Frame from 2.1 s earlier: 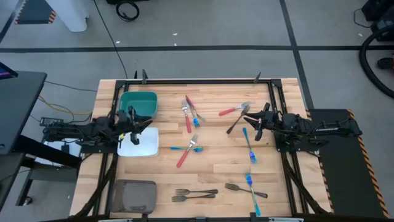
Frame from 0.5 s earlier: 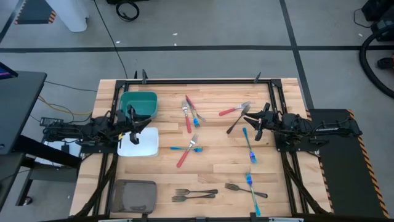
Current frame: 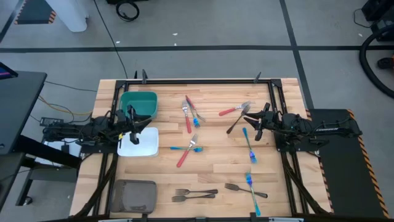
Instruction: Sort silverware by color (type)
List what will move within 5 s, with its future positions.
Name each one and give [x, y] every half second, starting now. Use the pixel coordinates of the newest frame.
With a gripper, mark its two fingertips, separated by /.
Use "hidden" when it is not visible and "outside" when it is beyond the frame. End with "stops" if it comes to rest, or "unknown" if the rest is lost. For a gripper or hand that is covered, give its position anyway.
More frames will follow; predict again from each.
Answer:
robot's left gripper: [151, 117]/[152, 120] [151, 117]/[152, 120] [152, 117]/[152, 121] [151, 116]/[152, 120] [150, 113]/[151, 119] [159, 111]/[160, 117] [178, 117]/[180, 123] [188, 133]/[189, 139] [188, 141]/[189, 147] [187, 144]/[187, 150] [184, 145]/[184, 150]

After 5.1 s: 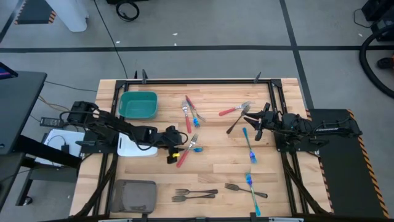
iridescent blue fork: [187, 149] [187, 149] [187, 148] [187, 146] [189, 146] [188, 144] [178, 138] [159, 136] [149, 141] [140, 139] [142, 139]
robot's left gripper: [184, 145]/[184, 150] [185, 146]/[185, 151] [185, 144]/[185, 149] [185, 146]/[185, 147] [187, 147]/[187, 147] [187, 143]/[187, 144] [175, 138]/[175, 139] [155, 137]/[155, 138] [144, 143]/[144, 144] [135, 140]/[136, 141] [137, 140]/[137, 141]

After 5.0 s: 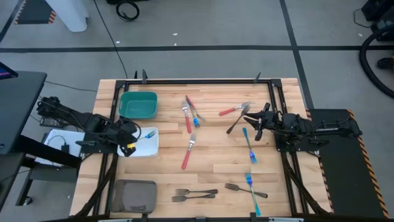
robot's left gripper: [137, 140]/[137, 141] [137, 137]/[138, 140] [145, 137]/[146, 140] [156, 128]/[156, 131] [159, 119]/[160, 123] [163, 114]/[164, 118] [164, 107]/[166, 111] [163, 101]/[165, 104] stops
robot's right gripper: [244, 117]/[245, 114] [244, 117]/[245, 114] [244, 117]/[245, 114] [245, 115]/[246, 111] [253, 106]/[253, 103] [251, 108]/[251, 105] [240, 102]/[242, 99] [223, 84]/[226, 82] [203, 87]/[205, 85] [195, 102]/[197, 100] [196, 114]/[198, 112]

